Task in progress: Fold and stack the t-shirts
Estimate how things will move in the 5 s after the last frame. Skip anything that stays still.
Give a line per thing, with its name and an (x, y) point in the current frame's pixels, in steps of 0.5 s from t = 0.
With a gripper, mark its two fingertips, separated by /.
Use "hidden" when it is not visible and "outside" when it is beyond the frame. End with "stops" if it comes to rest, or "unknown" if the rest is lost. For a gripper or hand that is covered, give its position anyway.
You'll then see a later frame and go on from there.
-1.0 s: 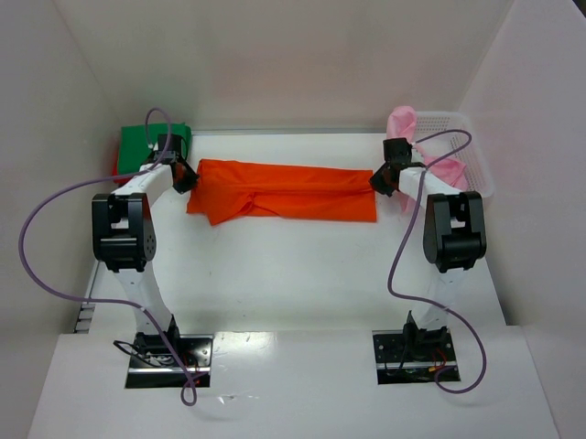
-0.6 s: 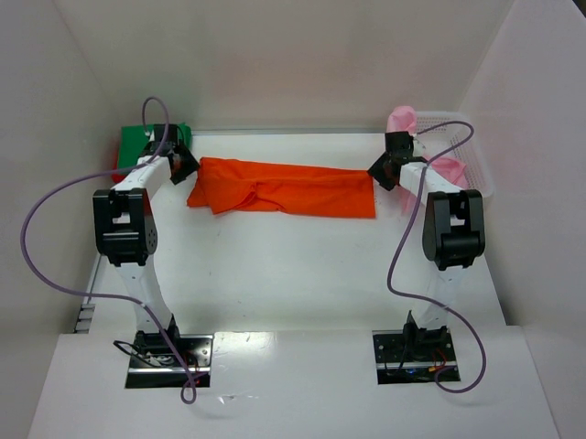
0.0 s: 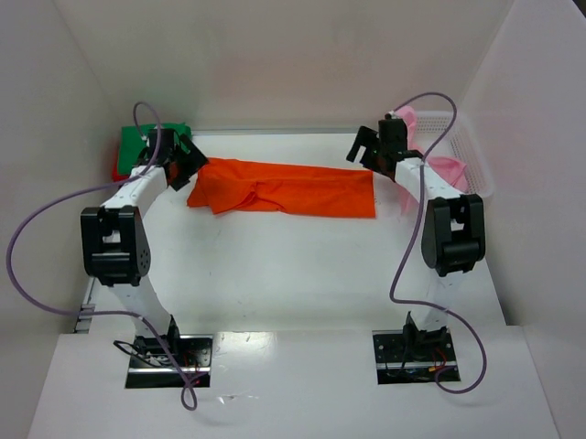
orange t-shirt: (278, 188) (278, 188) (278, 188) (278, 189) (274, 193) (264, 220) (268, 246) (269, 249) (276, 245) (281, 242) (284, 241)
robot's left gripper: (190, 180)/(208, 162) (206, 187)/(215, 161) (211, 185)/(219, 159) (205, 181)/(213, 155) (199, 180)/(207, 154) (182, 184)/(192, 157) (191, 195)/(207, 173) (205, 200)/(223, 183) (225, 179)/(246, 167) (250, 166)/(273, 159) (264, 159)/(287, 154)
robot's right gripper: (348, 157)/(372, 167) (325, 168)/(348, 151) (328, 193)/(345, 174) (323, 199)/(337, 180) (302, 212)/(313, 190) (278, 257)/(290, 234) (274, 304)/(289, 281) (268, 313)/(284, 291) (274, 300)/(295, 279) (283, 297)/(306, 280) (273, 295)/(295, 279)

